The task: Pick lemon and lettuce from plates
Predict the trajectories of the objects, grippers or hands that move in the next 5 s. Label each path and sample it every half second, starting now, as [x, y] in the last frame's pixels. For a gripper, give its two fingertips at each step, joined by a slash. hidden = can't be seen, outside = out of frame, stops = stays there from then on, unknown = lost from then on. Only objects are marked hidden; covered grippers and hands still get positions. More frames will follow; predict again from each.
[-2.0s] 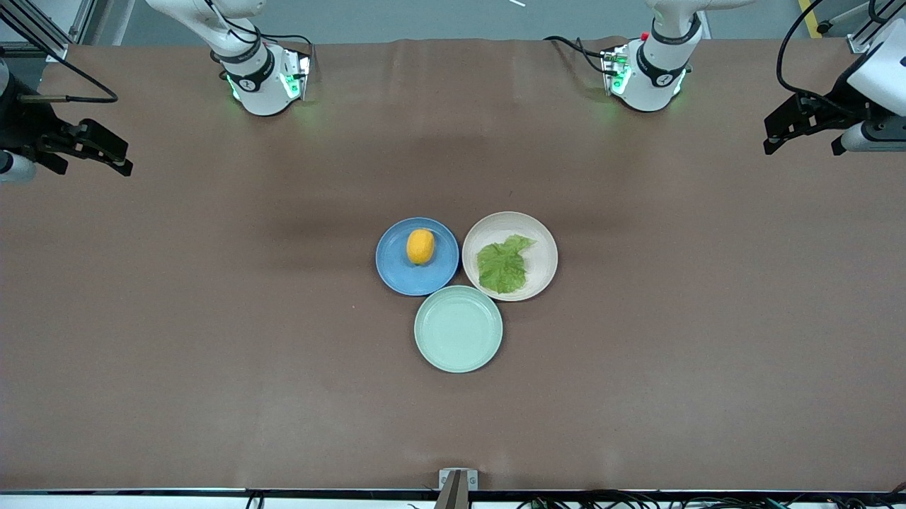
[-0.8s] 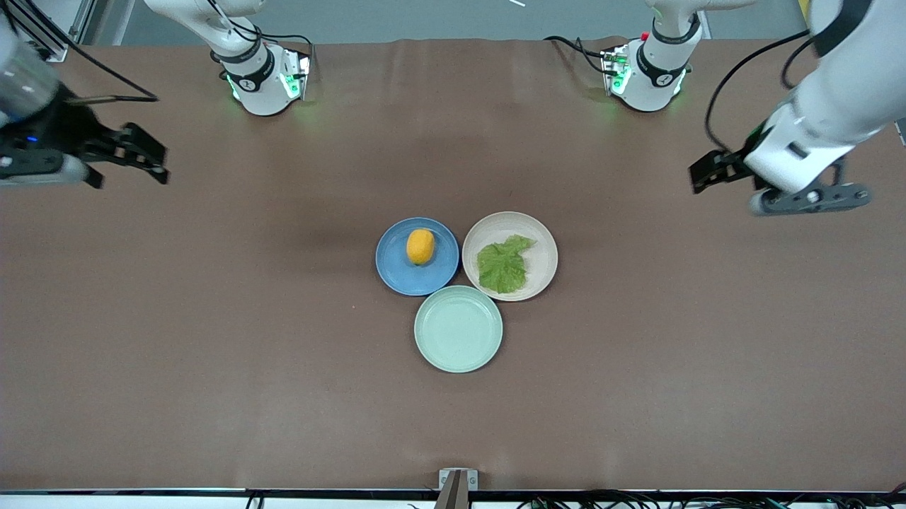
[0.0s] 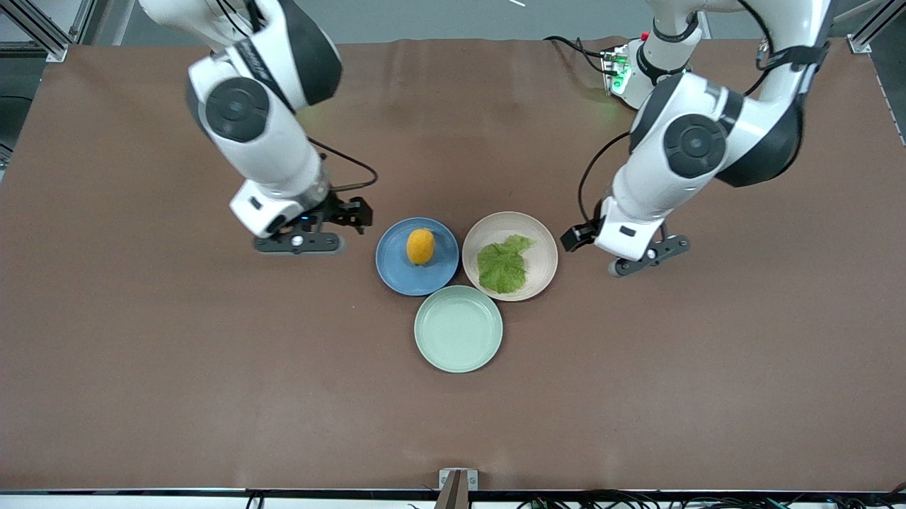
yellow lemon: [420, 246] [420, 246] [420, 246] [420, 246] [420, 246] [420, 246] [320, 254] [177, 264] [170, 271] [178, 276] [182, 277]
green lettuce leaf: [503, 264] [503, 264] [503, 264] [503, 264] [503, 264] [505, 264] [523, 269] [579, 287] [685, 303] [746, 301] [751, 295]
robot's left gripper: [572, 246]/[613, 230] [540, 254]/[575, 233] [521, 254]/[546, 237] [508, 258]/[526, 242] [509, 266]/[520, 254] [516, 264]/[518, 260] [529, 270]/[530, 269] [590, 289]/[591, 288] [707, 310]/[708, 309] [769, 308]/[770, 307] [761, 297]/[762, 296]
robot's right gripper: [312, 230]/[360, 229] [382, 227]/[424, 225] [389, 241]/[428, 240] [397, 248]/[434, 246] [404, 246]/[433, 244] [408, 247]/[431, 245] [324, 246]/[351, 245] [145, 265]/[173, 263] [157, 270]/[182, 268] [162, 277]/[185, 275] [166, 277]/[189, 275]

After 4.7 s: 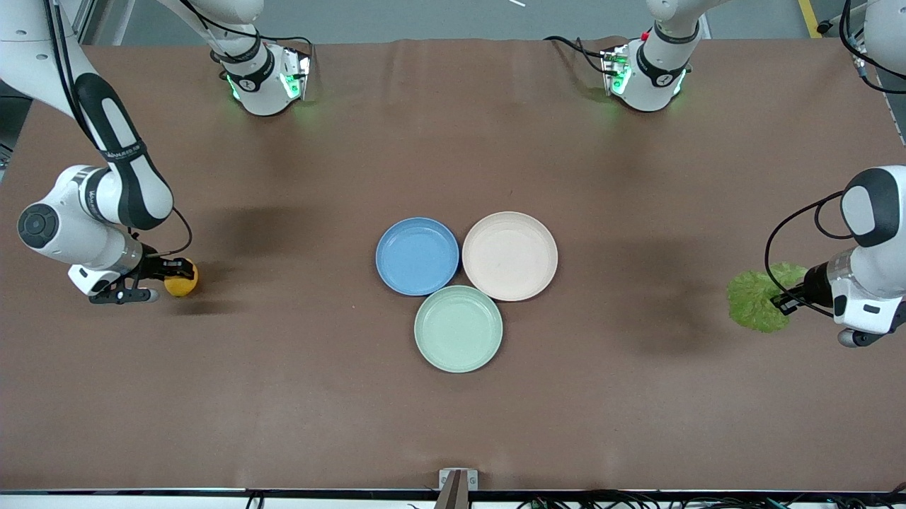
green lettuce leaf: [763, 298] [743, 293] [724, 293] [704, 301] [693, 310] [697, 320] stops
robot's left gripper: [775, 302]/[777, 302] [751, 296]/[752, 295] [736, 297]/[737, 296] [709, 313]/[710, 312] [688, 321]/[698, 314] [707, 332]/[734, 316] [716, 331]/[746, 318] [734, 303]/[771, 292] [772, 238]/[820, 226] [803, 210]/[857, 197] [787, 180]/[847, 168]
robot's right gripper: [165, 277]/[188, 276] [166, 276]/[189, 274] [132, 273]/[170, 270] [58, 230]/[110, 225] [46, 202]/[105, 194] [71, 197]/[127, 192] [70, 188]/[128, 183] [68, 184]/[127, 180] stops

